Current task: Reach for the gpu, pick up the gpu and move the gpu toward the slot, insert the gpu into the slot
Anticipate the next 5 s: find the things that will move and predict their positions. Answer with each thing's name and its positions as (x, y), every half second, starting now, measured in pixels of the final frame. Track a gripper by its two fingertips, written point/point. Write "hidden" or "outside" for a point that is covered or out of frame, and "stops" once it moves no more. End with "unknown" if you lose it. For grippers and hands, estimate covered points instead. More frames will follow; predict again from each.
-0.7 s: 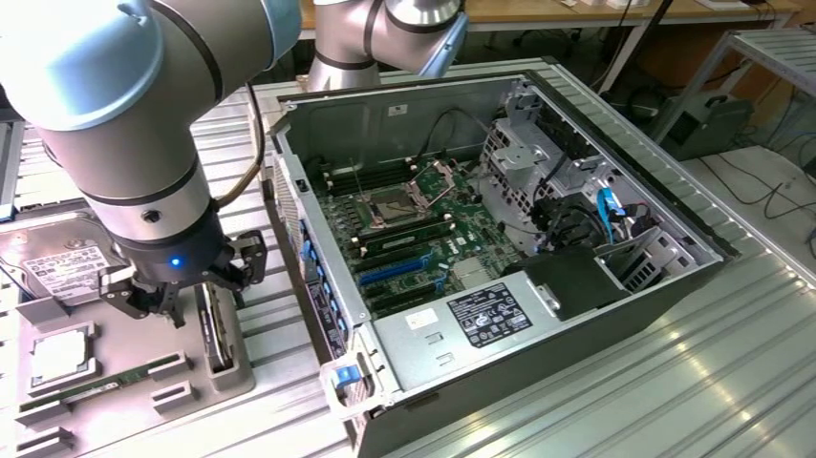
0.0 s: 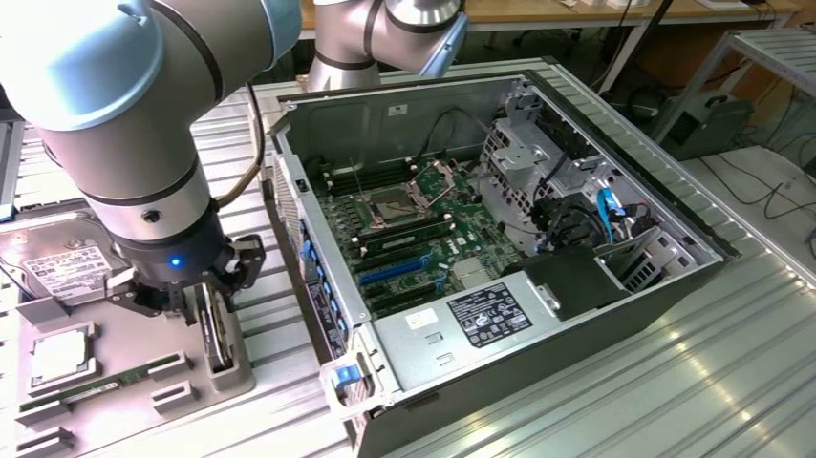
graphics card: (212, 319) (212, 319) (211, 318) (210, 316) (209, 314) (208, 311) (206, 308) (203, 302) (200, 296) (197, 291) (196, 288)
gripper: (231, 305)/(192, 318) (221, 309)/(204, 315) (221, 309)/(204, 315) (221, 309)/(204, 315) (221, 309)/(204, 315) (219, 304)/(201, 310) (216, 295)/(198, 301) (213, 288)/(194, 293) (211, 282)/(192, 287) (209, 275)/(189, 281) (207, 271)/(188, 277)

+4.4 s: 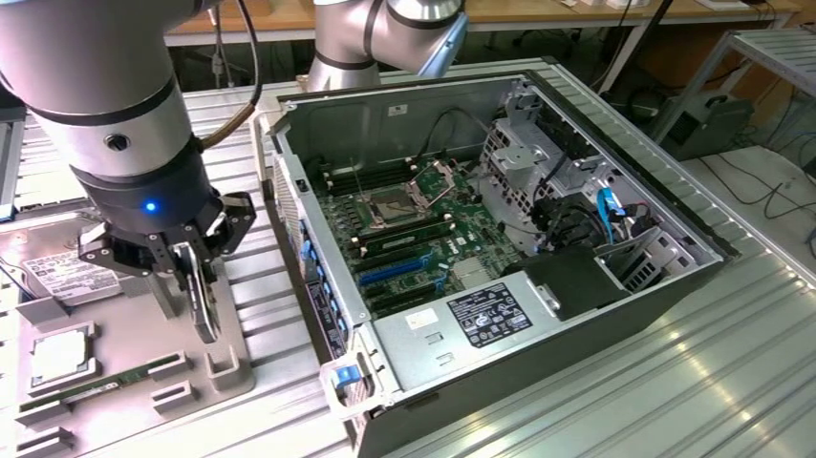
graphics card: (198, 291) (196, 288) (195, 285) (194, 282) (192, 279) (192, 276) (191, 274) (190, 270) (190, 267) (189, 264) (188, 260)
gripper: (209, 276)/(190, 282) (208, 272)/(188, 278) (207, 267)/(187, 273) (206, 264)/(185, 269) (205, 261)/(185, 267) (204, 258)/(184, 264) (203, 256)/(183, 261) (202, 253)/(182, 259) (201, 250)/(181, 255) (200, 246)/(180, 252) (199, 243)/(179, 248)

